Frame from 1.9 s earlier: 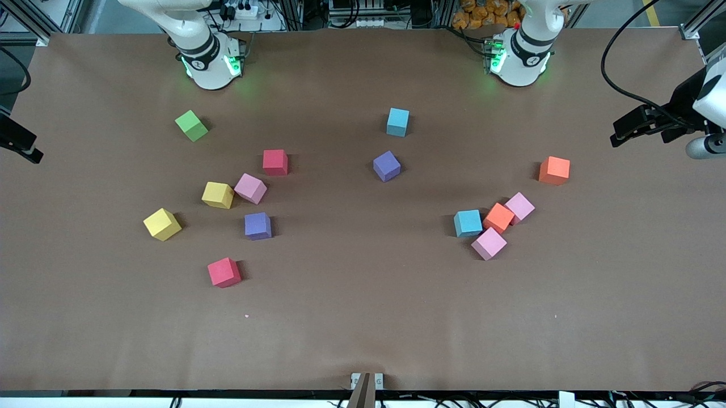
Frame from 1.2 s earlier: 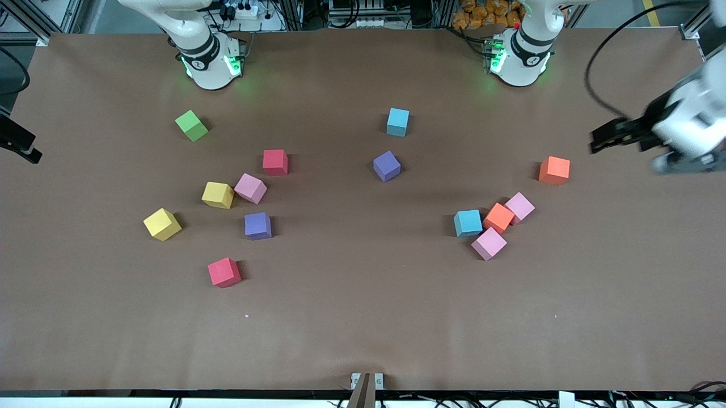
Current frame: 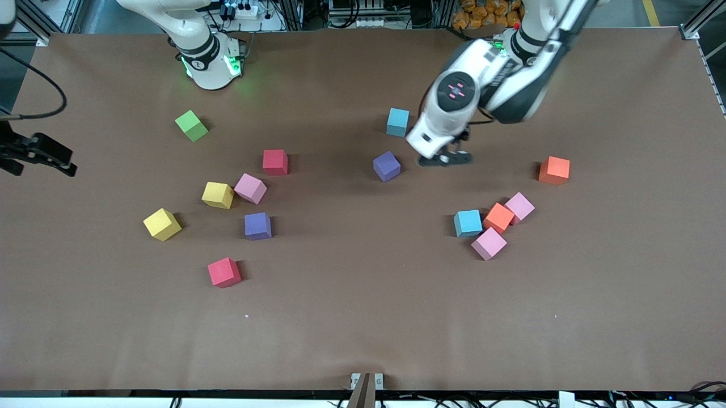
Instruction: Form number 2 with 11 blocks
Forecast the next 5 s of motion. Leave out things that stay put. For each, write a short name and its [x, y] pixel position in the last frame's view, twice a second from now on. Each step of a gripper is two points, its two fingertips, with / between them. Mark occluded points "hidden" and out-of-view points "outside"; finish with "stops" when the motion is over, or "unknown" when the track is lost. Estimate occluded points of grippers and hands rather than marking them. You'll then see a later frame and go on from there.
robot's left gripper: [418, 143]/[450, 141] [391, 119]/[420, 121] [383, 118]/[410, 122] [386, 116]/[413, 120] [387, 115]/[414, 119] [385, 119]/[409, 123] [378, 121]/[393, 121] [347, 108]/[363, 108] [348, 110]/[363, 110] [346, 113]/[370, 113] [349, 121]/[378, 119]
robot's right gripper: [26, 172]/[75, 173] [48, 183]/[94, 184] [133, 210]/[171, 206] [215, 220]/[248, 215] [232, 215]/[264, 211] [234, 221]/[264, 217] [237, 226]/[266, 223] [238, 227]/[267, 225] [245, 227]/[263, 226] stops

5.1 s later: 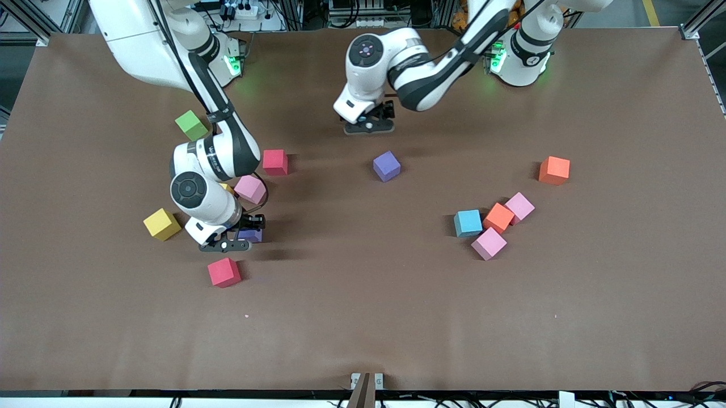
purple block: [250, 229] hidden hidden [331, 132] [334, 118] stops
cyan block: [467, 223] [467, 223] [467, 223] [467, 223] [467, 223] [467, 223] [469, 223] [461, 200] [447, 165] [433, 138] [415, 130]
robot's left gripper: [351, 123]/[380, 121] [397, 171]/[427, 163] [445, 209]/[477, 205] [462, 227]/[493, 223] [459, 229]/[489, 224] [454, 227]/[484, 222] [460, 226]/[481, 222] [462, 215]/[480, 208] [449, 175]/[465, 165] [426, 139]/[437, 125] [414, 137]/[419, 121]
robot's right gripper: [240, 229]/[258, 228] [243, 217]/[262, 215] [282, 169]/[301, 162] [320, 134]/[332, 120] [326, 122]/[332, 106] [332, 124]/[333, 108] [331, 120]/[331, 105] [332, 121]/[331, 106] stops

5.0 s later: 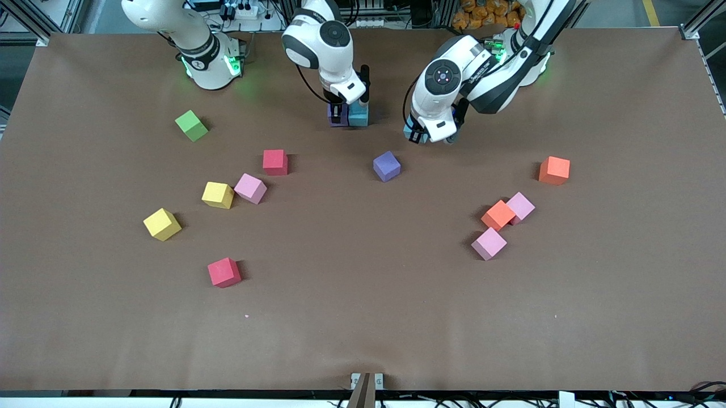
cyan block: [416, 130] [407, 125] [399, 121] [392, 116] [388, 113] [385, 110] [383, 112] [381, 112] stops
robot's left gripper: [414, 137]/[420, 121] [408, 134]/[410, 118] [395, 130]/[396, 114] [390, 125]/[390, 109] [385, 117]/[384, 102] [384, 118]/[384, 103] [383, 121]/[383, 106] [381, 122]/[380, 107] stops
robot's right gripper: [336, 121]/[336, 107] [336, 122]/[337, 108] [337, 125]/[338, 103] [336, 119]/[338, 95] [326, 113]/[333, 88] [285, 146]/[303, 123] [245, 166]/[270, 147] [247, 156]/[277, 148] [249, 159]/[279, 157] [252, 166]/[281, 165] [254, 166]/[283, 165]

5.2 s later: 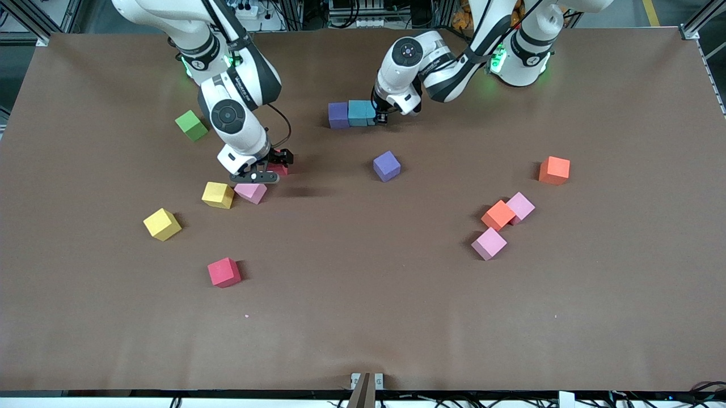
robot's left gripper: [376, 121]/[376, 106] [377, 128]/[376, 104] [370, 127]/[371, 101] [368, 121]/[370, 95] [372, 157]/[379, 130] [367, 173]/[385, 151] [372, 170]/[393, 152] [378, 174]/[399, 157] [383, 172]/[397, 163] [371, 154]/[386, 148] [371, 147]/[387, 144]

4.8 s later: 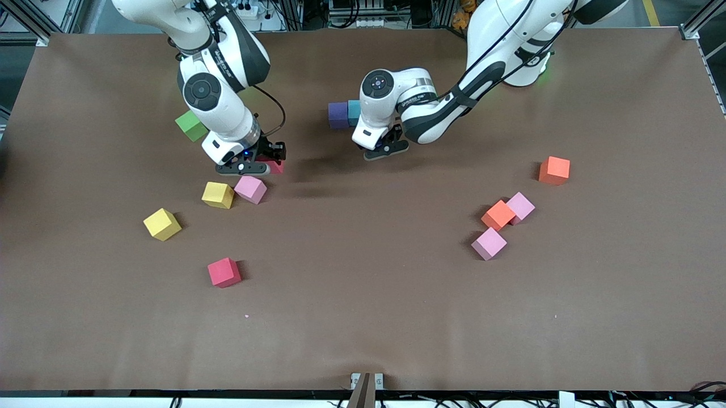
robot's left gripper: [370, 149]/[385, 145] [371, 146]/[387, 144] [369, 142]/[385, 140] [368, 140]/[384, 138] [368, 139]/[384, 138] [368, 137]/[384, 136] [368, 137]/[384, 136] [368, 136]/[384, 135] [367, 136]/[386, 134] [363, 137]/[389, 133] [359, 139]/[386, 133]

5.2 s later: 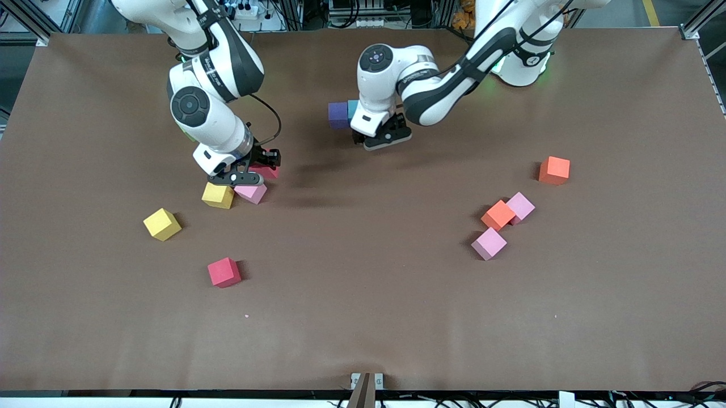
red block: [265, 165] [277, 170] [304, 178] [336, 181] [358, 174] [372, 164] [379, 154] stops
pink block: [489, 244] [489, 244] [489, 244] [489, 244] [489, 244] [489, 244] [489, 244] [489, 244] [489, 244] [481, 241] [466, 235]
robot's left gripper: [366, 146]/[393, 138] [399, 177]/[428, 166] [452, 209]/[481, 193] [490, 229]/[521, 215] [493, 240]/[521, 225] [487, 245]/[515, 231] [484, 249]/[511, 235] [484, 252]/[510, 238] [481, 253]/[505, 239] [483, 253]/[501, 244] [465, 248]/[482, 239]
robot's right gripper: [257, 167]/[274, 167] [270, 171]/[287, 171] [295, 180]/[312, 179] [328, 184]/[345, 183] [345, 176]/[362, 175] [362, 164]/[378, 163] [368, 155]/[383, 153] [369, 152]/[385, 151] [368, 152]/[384, 151] [363, 153]/[390, 151] [352, 162]/[383, 161]

